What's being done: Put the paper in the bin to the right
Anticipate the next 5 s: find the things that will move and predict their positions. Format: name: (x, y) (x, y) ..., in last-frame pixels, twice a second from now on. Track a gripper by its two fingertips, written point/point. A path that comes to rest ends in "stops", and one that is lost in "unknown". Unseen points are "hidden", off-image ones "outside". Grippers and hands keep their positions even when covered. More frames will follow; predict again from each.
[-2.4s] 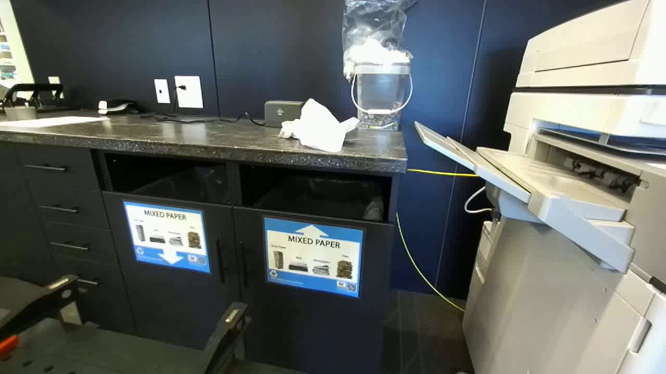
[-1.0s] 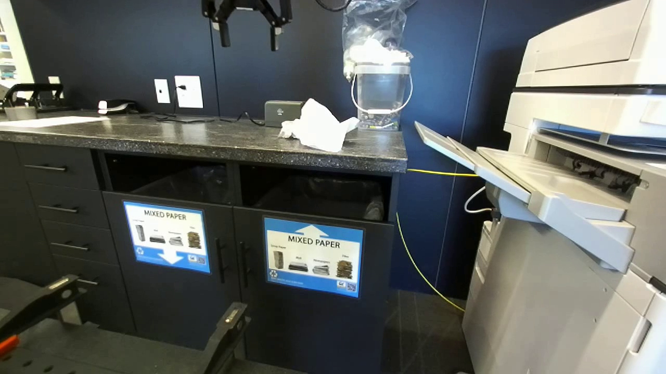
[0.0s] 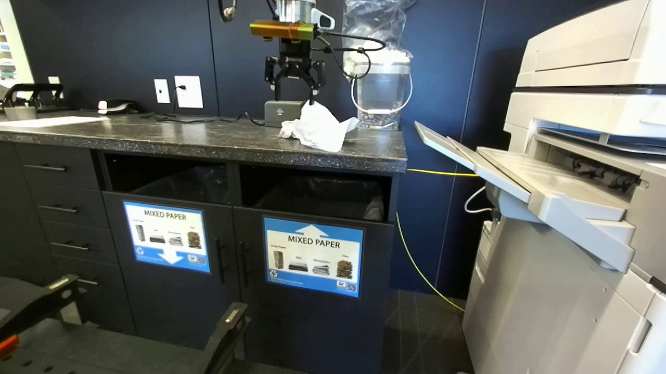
large crumpled white paper: (321, 127) (321, 127) (321, 128) (322, 128) (324, 129) (328, 128) (330, 128) (325, 134) (309, 152) (275, 189) (230, 213)
gripper: (312, 104)/(280, 100) (313, 118)/(283, 115) (316, 124)/(288, 122) (322, 125)/(295, 125) (325, 131)/(299, 130) (322, 134)/(310, 133) (317, 138)/(315, 138) (309, 150)/(305, 150) (287, 169)/(283, 168) (245, 209)/(241, 208) (199, 241)/(194, 240)

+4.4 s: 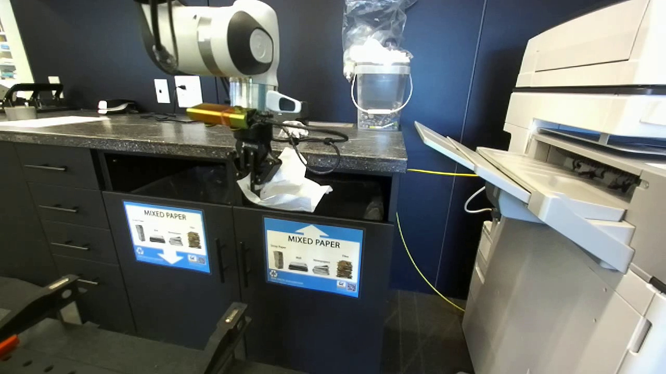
large crumpled white paper: (284, 184) (239, 208) (254, 206) (284, 198) (304, 194) (319, 193) (330, 192) hidden (334, 187) stops
gripper: (256, 199)/(252, 198) (197, 241)/(192, 240) (234, 224)/(229, 224) (270, 226)/(266, 226) (292, 214)/(288, 214) (305, 203)/(301, 203) (318, 199)/(314, 199) (317, 197)/(313, 197) (314, 206)/(310, 205) (318, 196)/(315, 195) (320, 197)/(314, 194)

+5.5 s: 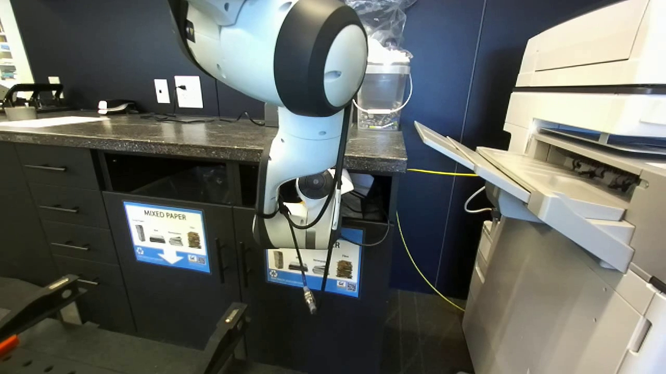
gripper: (328, 200)/(307, 191) (332, 208)/(308, 196) (334, 213)/(310, 202) (332, 207)/(307, 198) (323, 209)/(295, 204) (305, 191)/(276, 189) (288, 178)/(256, 176) (276, 161)/(241, 159) (267, 122)/(232, 120) (269, 96)/(237, 94) (287, 117)/(259, 115)

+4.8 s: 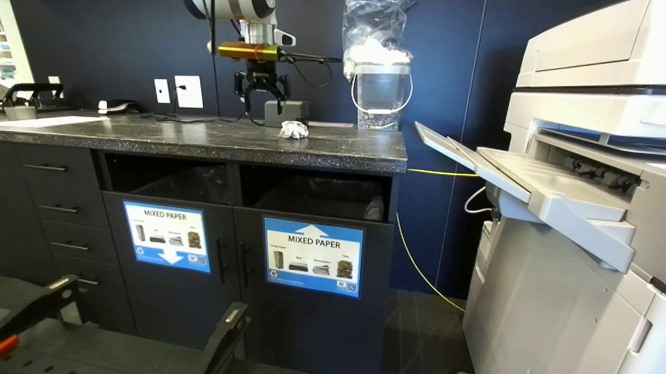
small crumpled paper ball: (293, 130) (293, 130) (293, 130) (293, 130) (294, 130) (295, 130) (298, 130) (298, 131) (290, 134) (272, 142) (254, 150)
gripper: (279, 113)/(250, 111) (293, 117)/(266, 115) (298, 122)/(273, 121) (301, 129)/(276, 128) (303, 131)/(278, 130) (298, 133)/(287, 133) (296, 134)/(292, 134) (298, 135)/(294, 135) (288, 137)/(285, 137) (275, 140)/(271, 140) (255, 144)/(251, 144)

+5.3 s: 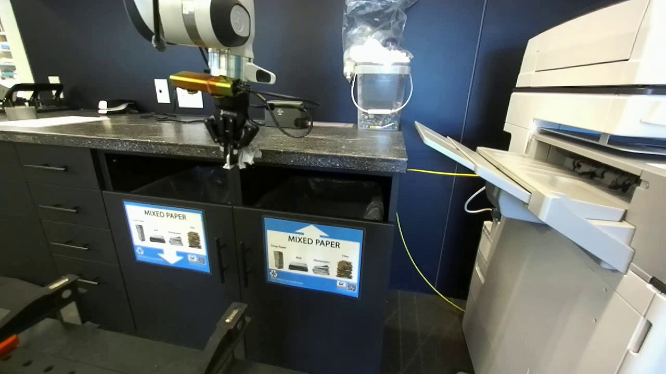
small crumpled paper ball: (241, 156) (214, 214) (242, 230) (266, 225) (289, 218) (293, 213) (294, 200) (298, 194) (303, 191) (308, 188) hidden
gripper: (234, 164)/(230, 163) (200, 225)/(195, 223) (231, 246)/(226, 244) (270, 229)/(266, 228) (286, 228)/(282, 228) (290, 227)/(286, 227) (292, 213)/(288, 213) (293, 194)/(290, 194) (298, 193)/(295, 193) (304, 195)/(300, 195) (305, 203)/(302, 203)

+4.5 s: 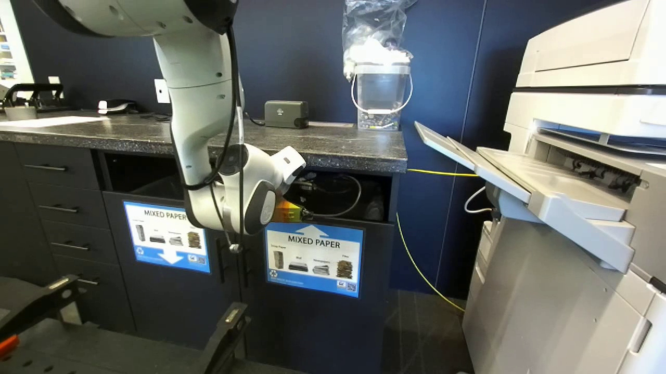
gripper: (304, 195)/(300, 195) (305, 202)/(301, 202) (306, 203)/(303, 202) (309, 202)/(299, 201) (314, 202)/(291, 201) (312, 203)/(287, 202) (303, 203)/(278, 202) (297, 192)/(271, 190) (282, 190)/(254, 187) (258, 196)/(227, 191) (247, 222)/(203, 219)

